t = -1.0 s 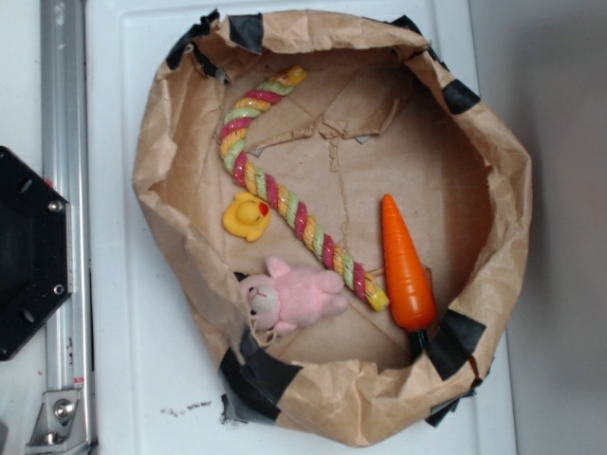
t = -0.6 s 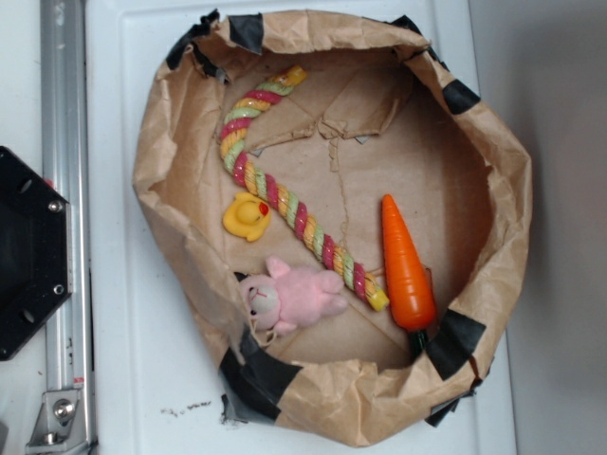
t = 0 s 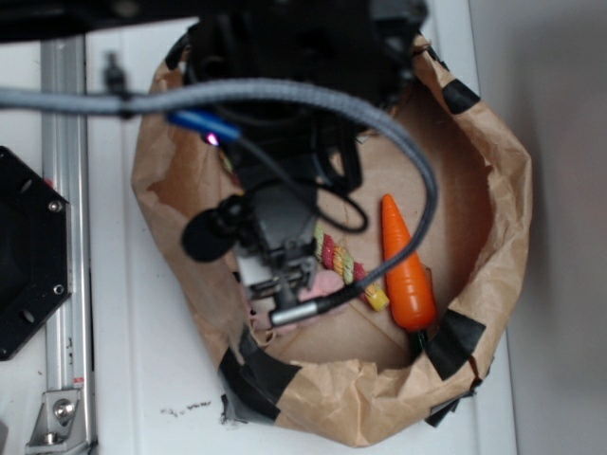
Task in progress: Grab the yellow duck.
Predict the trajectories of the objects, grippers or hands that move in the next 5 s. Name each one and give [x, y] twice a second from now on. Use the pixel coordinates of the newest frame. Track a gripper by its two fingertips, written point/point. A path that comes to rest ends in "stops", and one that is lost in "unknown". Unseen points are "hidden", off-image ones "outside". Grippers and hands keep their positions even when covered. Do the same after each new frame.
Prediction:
pink plush bunny: [290, 298] [290, 298] [290, 298] [290, 298] [290, 298] [290, 298] [290, 298] [292, 301] [295, 306] [291, 310] [290, 310]
black robot gripper: [283, 230]/[283, 133] [276, 233]/[276, 146] [270, 236]/[270, 152] [266, 237]/[266, 156] [265, 237]/[262, 158] [261, 235]/[251, 160] [255, 228]/[239, 159] [260, 233]/[239, 167] [272, 246]/[248, 182] [266, 250]/[246, 192] [263, 244]/[247, 197]

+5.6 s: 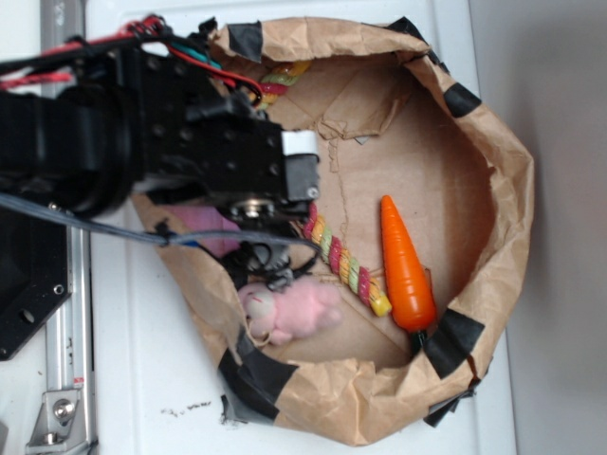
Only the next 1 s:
black robot gripper: [259, 237]/[249, 203] [277, 216]/[266, 180] [287, 203]/[276, 166]

